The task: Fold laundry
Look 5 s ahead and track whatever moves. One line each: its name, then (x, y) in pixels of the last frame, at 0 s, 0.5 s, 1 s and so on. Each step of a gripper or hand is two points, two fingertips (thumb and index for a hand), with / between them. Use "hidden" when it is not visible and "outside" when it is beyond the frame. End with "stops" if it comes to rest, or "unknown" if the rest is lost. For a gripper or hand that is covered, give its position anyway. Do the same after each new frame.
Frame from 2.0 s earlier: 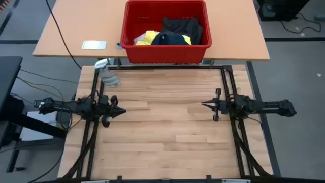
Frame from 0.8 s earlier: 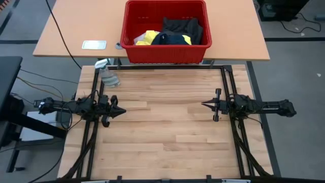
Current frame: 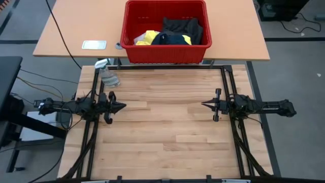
human hand: outside outside outside outside outside outside outside outside (183, 156)/(189, 151) (187, 169)/(192, 164) (189, 179)/(193, 174)
robot's left gripper: (126, 105)/(126, 105) (127, 103)/(127, 104) (129, 106)/(129, 106) (131, 101)/(131, 101) (131, 96)/(131, 96) (134, 92)/(135, 95) (138, 80)/(140, 83) (133, 64)/(137, 66) (131, 66)/(135, 68) (131, 67)/(135, 69) (131, 69)/(135, 73)
robot's right gripper: (201, 103)/(201, 102) (201, 102)/(201, 101) (203, 104)/(203, 103) (203, 93)/(203, 94) (199, 92)/(199, 92) (187, 80)/(187, 80) (180, 54)/(185, 54) (172, 32)/(177, 29) (163, 37)/(166, 33) (164, 33)/(164, 33) (171, 26)/(171, 26)

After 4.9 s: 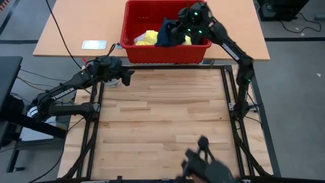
navy blue shorts: (170, 34) (173, 69) (183, 123) (185, 137) (178, 132) (171, 126) (166, 122) (166, 122) (166, 122) (167, 118) (167, 112)
robot's left gripper: (131, 68)/(135, 71) (134, 84)/(135, 89) (136, 105)/(137, 109) (141, 124)/(143, 129) (141, 121)/(144, 125) (152, 109)/(155, 117) (155, 105)/(156, 113) (157, 112)/(157, 113) (158, 111)/(158, 111) (156, 107)/(156, 107) (152, 105)/(152, 105)
robot's right gripper: (169, 24)/(170, 24) (178, 63)/(178, 63) (181, 112)/(182, 112) (183, 132)/(183, 131) (169, 100)/(171, 99) (176, 104)/(181, 100) (176, 117)/(181, 114) (174, 116)/(180, 116) (176, 113)/(177, 113) (180, 110)/(181, 110) (185, 102)/(185, 102)

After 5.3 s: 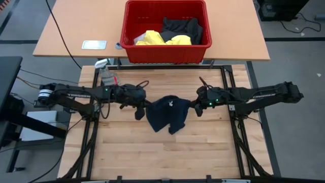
navy blue shorts: (168, 112) (171, 123) (165, 120) (157, 112) (153, 108) (155, 109) (161, 115) (167, 121) (167, 122) stops
robot's left gripper: (152, 104)/(152, 104) (155, 121)/(155, 121) (150, 117)/(150, 117) (138, 94)/(140, 95) (130, 92)/(135, 97) (131, 95)/(134, 100) (140, 117)/(143, 122) (140, 126)/(138, 133) (144, 123)/(140, 128) (145, 125)/(143, 128) (141, 137)/(141, 137)
robot's right gripper: (187, 105)/(187, 104) (189, 120)/(189, 120) (187, 109)/(187, 108) (176, 93)/(180, 90) (155, 116)/(157, 112) (152, 130)/(154, 127) (178, 141)/(178, 137) (175, 155)/(176, 149) (168, 156)/(170, 149) (169, 157)/(170, 149) (171, 157)/(172, 154)

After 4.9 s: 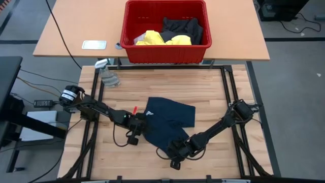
navy blue shorts: (168, 123) (166, 126) (164, 129) (162, 125) (162, 123) (162, 123) (162, 126) (162, 130) (161, 133) (161, 139) (162, 140)
robot's left gripper: (142, 134)/(142, 134) (137, 151)/(137, 152) (146, 131)/(146, 131) (145, 114)/(145, 115) (143, 109)/(145, 113) (148, 122)/(150, 127) (147, 123)/(147, 128) (149, 116)/(150, 121) (139, 127)/(141, 132) (133, 123)/(136, 127) (136, 121)/(139, 122)
robot's right gripper: (170, 158)/(171, 153) (180, 162)/(180, 162) (182, 132)/(182, 132) (180, 116)/(180, 115) (180, 114)/(184, 111) (181, 125)/(184, 122) (178, 152)/(181, 150) (172, 134)/(176, 131) (181, 138)/(184, 136) (168, 147)/(171, 145) (160, 127)/(163, 125)

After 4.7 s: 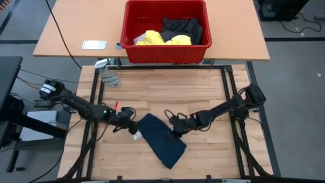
robot's left gripper: (136, 123)/(139, 126) (139, 120)/(142, 122) (140, 126)/(143, 127) (135, 128)/(138, 130) (130, 132)/(134, 134) (132, 124)/(136, 125) (134, 120)/(139, 121) (137, 118)/(142, 120) (146, 118)/(147, 118) (150, 101)/(151, 102) (155, 120)/(155, 121)
robot's right gripper: (164, 138)/(167, 136) (159, 120)/(162, 117) (156, 121)/(159, 118) (152, 125)/(155, 122) (153, 127)/(153, 127) (152, 118)/(152, 118) (153, 117)/(153, 117) (150, 117)/(151, 117) (158, 117)/(158, 117) (160, 92)/(160, 92) (161, 112)/(162, 112)

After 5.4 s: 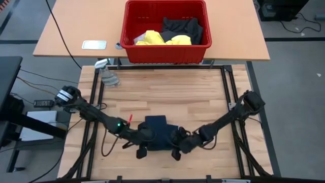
navy blue shorts: (159, 135) (159, 130) (157, 133) (154, 138) (152, 139) (152, 139) (151, 140) stops
robot's left gripper: (154, 143)/(154, 144) (157, 126)/(157, 127) (150, 144)/(150, 145) (136, 144)/(133, 151) (142, 140)/(142, 150) (153, 139)/(154, 148) (132, 162)/(132, 168) (135, 166)/(135, 171) (146, 154)/(146, 162) (143, 156)/(143, 163) (142, 160)/(142, 161)
robot's right gripper: (167, 144)/(167, 144) (163, 126)/(164, 125) (167, 142)/(169, 138) (168, 137)/(171, 133) (168, 131)/(171, 128) (168, 132)/(171, 129) (170, 142)/(172, 138) (169, 141)/(171, 136) (167, 141)/(169, 136) (165, 128)/(167, 123) (165, 119)/(168, 116)

